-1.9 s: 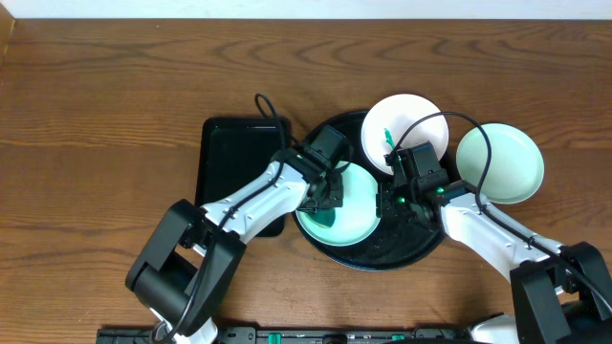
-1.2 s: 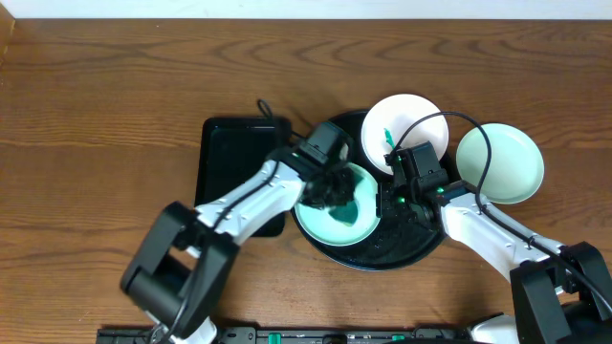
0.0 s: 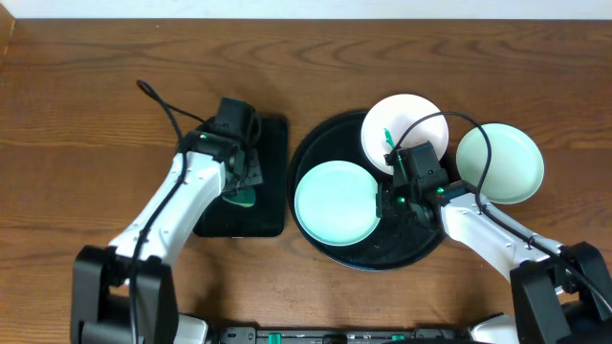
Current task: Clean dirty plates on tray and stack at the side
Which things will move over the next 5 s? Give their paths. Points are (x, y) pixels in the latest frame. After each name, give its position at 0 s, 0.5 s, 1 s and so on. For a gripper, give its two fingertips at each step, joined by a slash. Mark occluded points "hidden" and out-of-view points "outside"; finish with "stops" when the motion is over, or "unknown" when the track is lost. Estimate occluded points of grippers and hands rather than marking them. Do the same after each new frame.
robot's left gripper: (238, 177)/(241, 177) (237, 184)/(248, 183) (232, 180)/(250, 178) (232, 177)/(233, 177) (230, 184)/(232, 183) (220, 173)/(222, 173) (152, 168)/(158, 163) (137, 181)/(168, 155) stops

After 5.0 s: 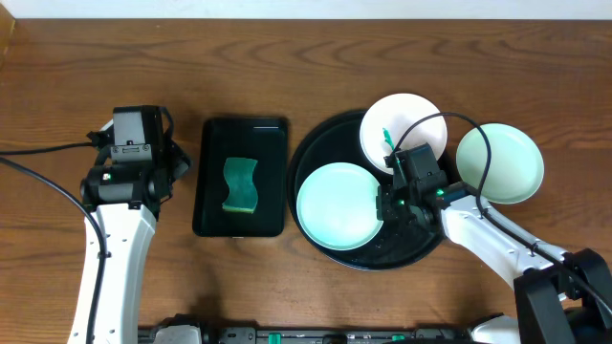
mint green plate: (340, 206) (340, 206) (342, 208) (357, 199) (353, 189) (355, 173) (332, 142) (276, 139) (265, 134) (261, 127) (267, 119)
robot's right gripper: (380, 202)/(380, 202) (380, 202)/(380, 202) (382, 203)/(382, 203) (399, 194)/(399, 194) (394, 187)/(394, 187) (399, 173)/(399, 173) (374, 144)/(374, 144) (320, 135)/(320, 135) (294, 136)/(294, 136) (306, 119)/(306, 119) (315, 111)/(315, 111)

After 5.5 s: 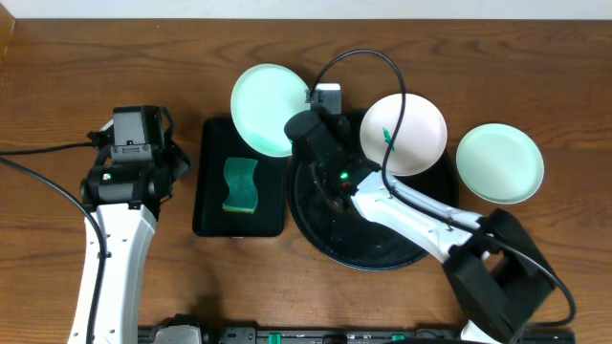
mint green plate: (273, 110) (271, 113) (266, 110) (257, 107) (248, 108) (243, 110) (239, 111) (237, 112) (241, 114) (240, 115) (262, 116)
robot's right gripper: (314, 112)/(314, 112) (311, 113)/(311, 113) (308, 104)/(308, 104) (294, 92)/(294, 92) (286, 91)/(286, 91) (269, 94)/(269, 94) (257, 101)/(257, 101) (258, 101)/(258, 101) (258, 101)/(258, 101) (258, 101)/(258, 101) (288, 99)/(288, 99)

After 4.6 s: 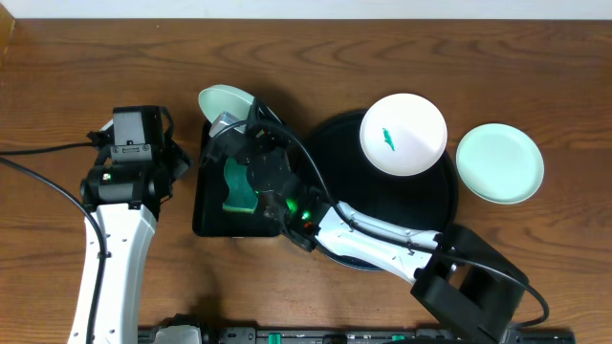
mint green plate: (240, 116) (268, 117) (255, 129) (294, 126) (346, 138) (403, 137) (451, 140) (479, 142) (507, 162) (514, 165) (507, 165)
robot's right gripper: (258, 101)/(258, 101) (295, 100)/(295, 100) (292, 113)/(292, 113) (340, 109)/(340, 109) (393, 133)/(393, 133) (455, 136)/(455, 136) (504, 147)/(504, 147) (529, 156)/(529, 156) (557, 189)/(557, 189) (555, 194)/(555, 194) (547, 193)/(547, 193)

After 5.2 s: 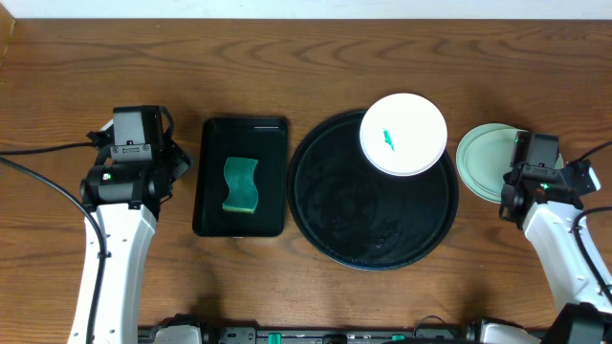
robot's right gripper: (543, 193)/(543, 193) (530, 196)/(530, 196) (527, 196)/(528, 197) (526, 195)/(527, 198) (494, 169)/(512, 185) (459, 143)/(492, 152) (446, 133)/(483, 140) (448, 139)/(467, 141) (443, 138)/(459, 139) (447, 135)/(454, 135) (443, 134)/(446, 134)

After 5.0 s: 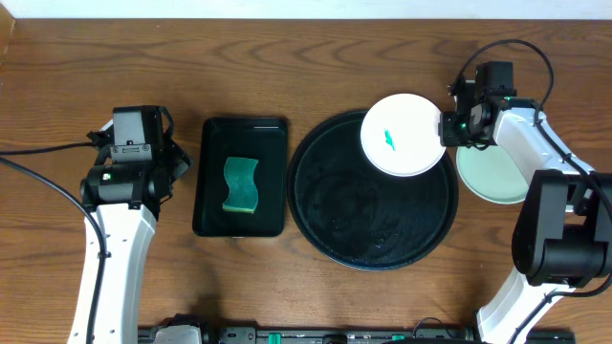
white plate with green smear: (404, 135) (399, 140) (387, 159) (370, 169) (369, 170) (373, 169) (372, 169) stops
robot's right gripper: (443, 134)/(446, 134) (438, 140)/(438, 140) (427, 163)/(427, 163) (407, 172)/(407, 172) (414, 176)/(414, 176) (407, 173)/(424, 181) (403, 166)/(423, 170) (410, 166)/(416, 167) (411, 169)/(415, 169) (409, 169)/(411, 169) (408, 170)/(408, 170)

